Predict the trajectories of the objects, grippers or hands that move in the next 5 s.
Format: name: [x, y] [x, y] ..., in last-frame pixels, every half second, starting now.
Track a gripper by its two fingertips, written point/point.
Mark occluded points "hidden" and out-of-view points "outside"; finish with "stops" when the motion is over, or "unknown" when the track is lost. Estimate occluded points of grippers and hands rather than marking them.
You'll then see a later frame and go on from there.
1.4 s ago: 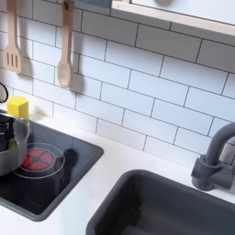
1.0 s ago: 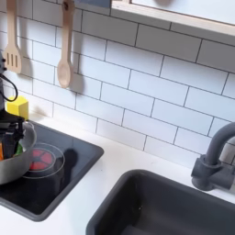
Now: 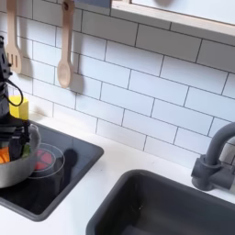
silver metal pot: [7, 154] [7, 154] [7, 154] [7, 154] [7, 154] [7, 154] [5, 151] [1, 145] [2, 145] stops
orange toy carrot with green top: [9, 155] [9, 155] [9, 155] [9, 155] [9, 155] [9, 155] [7, 151] [1, 140] [4, 142] [7, 144] [6, 144]
gripper: outside/[13, 157] outside/[13, 154] outside/[14, 150] outside/[12, 136] outside/[10, 145] outside outside outside outside outside outside

